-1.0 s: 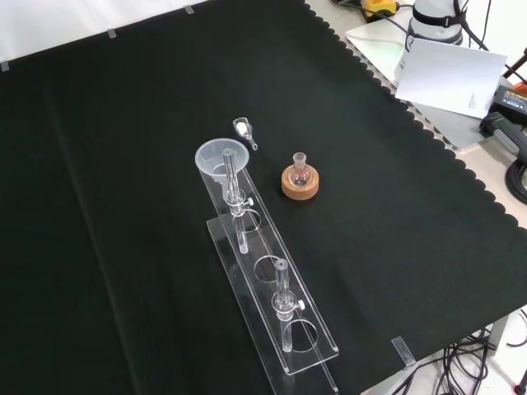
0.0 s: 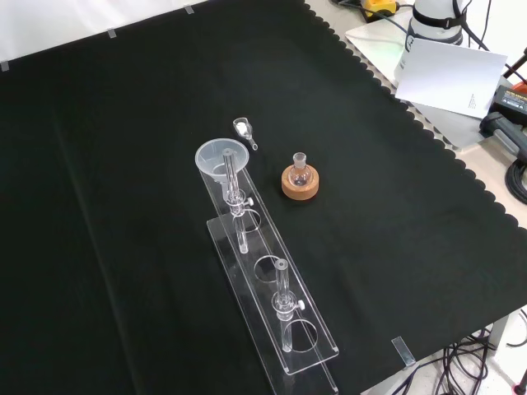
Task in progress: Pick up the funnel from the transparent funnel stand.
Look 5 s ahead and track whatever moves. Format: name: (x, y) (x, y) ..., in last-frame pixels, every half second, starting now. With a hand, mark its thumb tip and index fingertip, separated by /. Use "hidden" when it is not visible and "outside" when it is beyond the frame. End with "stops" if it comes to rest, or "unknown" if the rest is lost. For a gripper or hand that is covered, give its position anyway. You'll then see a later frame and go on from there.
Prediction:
five-fingered robot hand: outside outside (321, 18)/(218, 2) (312, 45)/(210, 36) (300, 73)/(199, 72) (288, 92)/(187, 93) (277, 111)/(176, 114) (266, 136)/(167, 146) (271, 151)/(175, 165) (276, 161)/(182, 175) (272, 169)/(179, 178)

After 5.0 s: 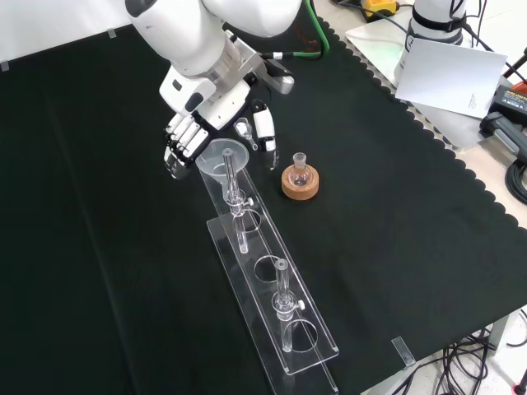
translucent plastic funnel: (222, 163) (222, 163) (222, 163) (221, 163) (221, 163) (221, 163) (222, 162) (218, 151) (215, 137) (218, 114) (228, 100)
five-fingered robot hand: (272, 169)/(179, 178) (266, 173)/(172, 181) (259, 174)/(167, 179) (258, 174)/(171, 181) (258, 173)/(180, 182) (256, 172)/(186, 180) (254, 171)/(192, 179) (250, 161)/(188, 165) (247, 148)/(185, 151) (251, 124)/(187, 131) (263, 109)/(196, 117)

